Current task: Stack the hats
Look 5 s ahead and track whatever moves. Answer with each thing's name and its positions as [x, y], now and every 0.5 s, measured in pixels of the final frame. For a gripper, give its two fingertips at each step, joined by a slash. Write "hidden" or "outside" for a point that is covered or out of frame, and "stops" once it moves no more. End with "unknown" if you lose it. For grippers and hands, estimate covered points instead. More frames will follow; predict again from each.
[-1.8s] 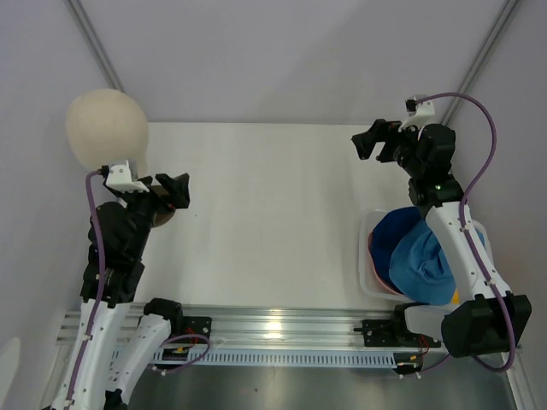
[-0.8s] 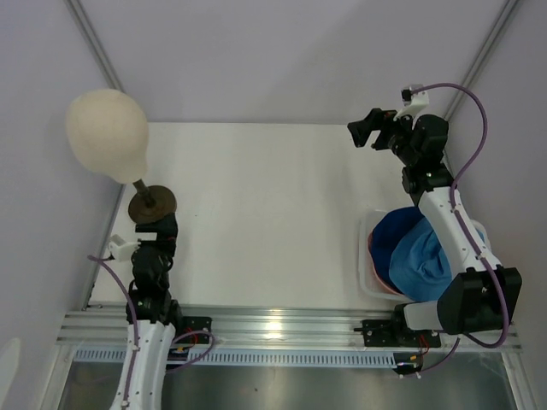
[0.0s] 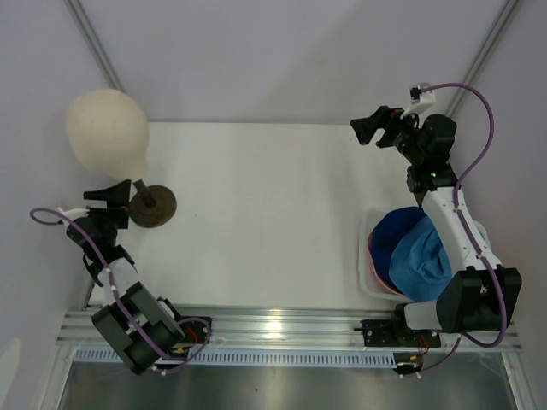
cream mannequin head on stand: [119, 154] [119, 152] [120, 150] [127, 144] [145, 131] [163, 118] [191, 114] [221, 117] [245, 132] [261, 152] [273, 167]
robot's left gripper: [127, 202]/[127, 182] [136, 198]/[135, 181] [133, 199]/[132, 183] [125, 186]/[127, 169] [136, 166]/[140, 150] [162, 148]/[169, 133] [192, 140]/[199, 128] [228, 142]/[234, 132] [249, 171]/[254, 161] [262, 179]/[266, 171] [259, 212]/[265, 203]
robot's right gripper: [352, 121]/[377, 119] [354, 126]/[379, 126] [355, 123]/[380, 123] [354, 123]/[378, 124] [353, 124]/[377, 125] [351, 124]/[375, 125] [345, 126]/[367, 127] [312, 130]/[328, 132] [301, 132]/[318, 135] [281, 152]/[296, 156] [279, 165]/[292, 172]

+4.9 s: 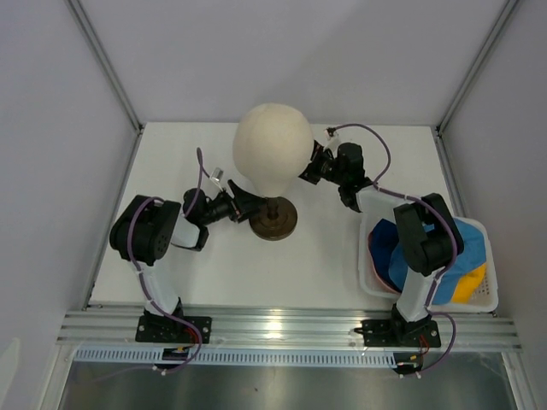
cream mannequin head on stand: [273, 167] [273, 167] [273, 167] [273, 167] [284, 173] [288, 179] [289, 180] [291, 179] [291, 179] [293, 184] [294, 194]
robot's left gripper: [261, 207]/[266, 199] [239, 190]/[252, 189] [219, 174]/[240, 191] [230, 161]/[250, 186] [240, 165]/[262, 187] [261, 185]/[290, 199] [240, 191]/[271, 200] [217, 177]/[249, 182] [206, 151]/[235, 145] [231, 152]/[257, 145] [234, 171]/[259, 170]
robot's right gripper: [278, 164]/[291, 171] [303, 154]/[324, 161] [314, 113]/[336, 120] [281, 94]/[301, 96] [257, 103]/[270, 104] [243, 118]/[253, 118] [258, 103]/[270, 102] [343, 100]/[361, 107] [343, 145]/[365, 148] [330, 152]/[346, 169] [312, 145]/[326, 164]

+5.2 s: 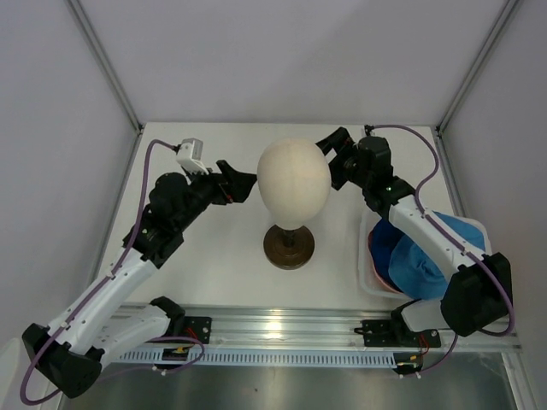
light blue bucket hat: [437, 259] [437, 259] [437, 259] [436, 259] [433, 254] [425, 221] [395, 154] [352, 122] [307, 142] [292, 167] [290, 174]
robot's left gripper: [230, 175]/[255, 175] [208, 182]/[236, 182] [204, 195]/[232, 195] [200, 200]/[226, 201] [205, 204]/[231, 205] [207, 203]/[233, 205] [200, 199]/[227, 200] [199, 195]/[226, 196] [196, 192]/[223, 193] [191, 181]/[216, 183] [218, 176]/[227, 175]
robot's right gripper: [301, 151]/[315, 170] [369, 140]/[389, 160] [444, 191]/[476, 216] [423, 233]/[449, 250] [439, 251]/[440, 252] [442, 197]/[442, 197] [397, 109]/[397, 109] [380, 82]/[380, 82] [310, 100]/[310, 100] [307, 137]/[307, 137] [304, 141]/[323, 135]

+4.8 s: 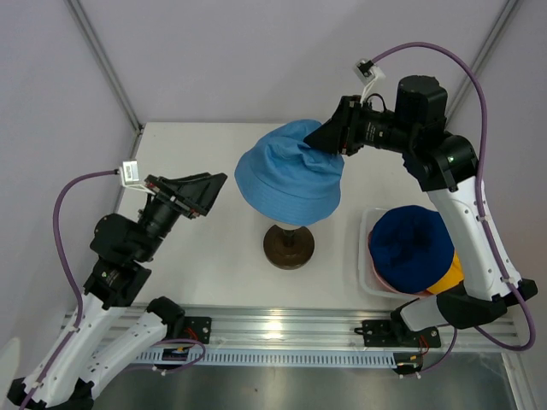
cream mannequin head on stand: [293, 199] [293, 199] [293, 199] [293, 199] [293, 199] [292, 199] [289, 198] [287, 198] [286, 195] [286, 191] [286, 189]
robot's left gripper: [210, 173]/[224, 173] [233, 189]/[236, 183] [248, 187]/[245, 176] [248, 180]/[242, 171] [249, 173]/[249, 173] [249, 183]/[249, 183] [255, 195]/[255, 195] [253, 202]/[253, 202] [246, 205]/[246, 205] [252, 212]/[253, 212] [235, 215]/[241, 216]
robot's right gripper: [305, 140]/[311, 138] [332, 126]/[362, 124] [355, 145]/[380, 158] [348, 154]/[363, 171] [346, 149]/[350, 167] [343, 150]/[340, 170] [341, 160]/[339, 174] [330, 170]/[330, 170] [323, 169]/[323, 169] [319, 154]/[319, 154] [303, 140]/[305, 142]

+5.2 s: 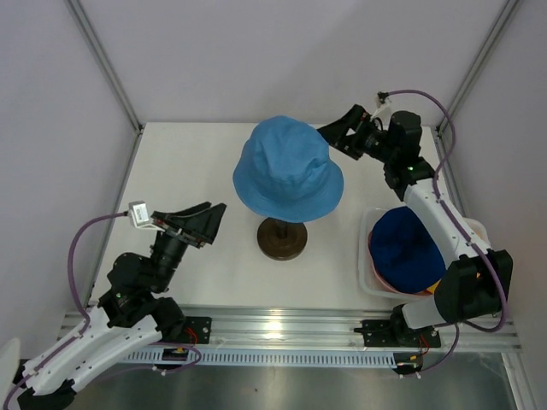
dark blue bucket hat: [411, 249] [411, 249] [411, 249] [410, 246] [402, 228] [403, 189] [414, 99] [353, 68] [271, 112] [283, 137] [292, 156]
robot's left gripper: [210, 202]/[223, 203] [200, 182]/[226, 178] [192, 196]/[215, 187] [190, 201]/[213, 193] [191, 203]/[214, 194] [193, 202]/[216, 194] [194, 199]/[217, 191] [197, 198]/[220, 190] [192, 198]/[215, 190] [181, 182]/[202, 177] [206, 166]/[225, 164]
robot's right gripper: [316, 131]/[331, 141] [387, 148]/[411, 164] [413, 225]/[438, 251] [410, 247]/[427, 267] [424, 227]/[424, 227] [419, 187]/[419, 187] [439, 110]/[439, 110] [335, 9]/[335, 9] [306, 89]/[306, 89] [328, 136]/[328, 136] [340, 144]/[350, 150]

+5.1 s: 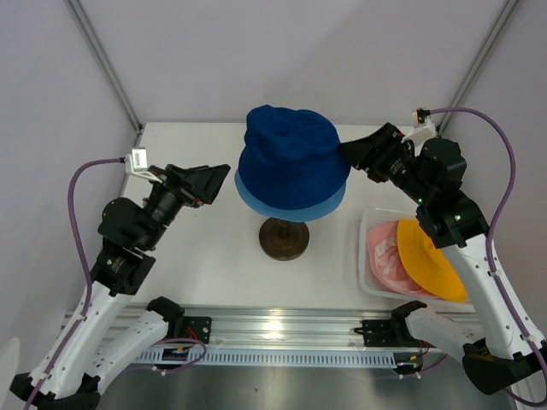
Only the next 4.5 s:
light blue bucket hat: [290, 170] [290, 170] [290, 170] [289, 170] [288, 171] [289, 170] [290, 169] [288, 171] [282, 174] [281, 177]
dark blue bucket hat: [293, 159] [294, 160] [293, 160] [291, 161] [287, 164] [289, 162] [290, 162] [288, 167] [282, 170] [280, 173]
robot's left gripper: [208, 165]/[226, 164] [203, 167]/[213, 164] [195, 169]/[204, 164] [202, 167]/[211, 160] [220, 166]/[228, 160] [236, 165]/[240, 157] [246, 159]/[246, 159] [243, 169]/[243, 169] [237, 177]/[237, 177] [231, 185]/[231, 185]
robot's right gripper: [339, 145]/[352, 153] [352, 136]/[359, 151] [344, 143]/[345, 148] [343, 157]/[343, 157] [332, 169]/[332, 169] [333, 166]/[333, 166] [333, 165]/[333, 165] [335, 163]/[335, 163] [331, 164]/[331, 164] [333, 170]/[333, 170]

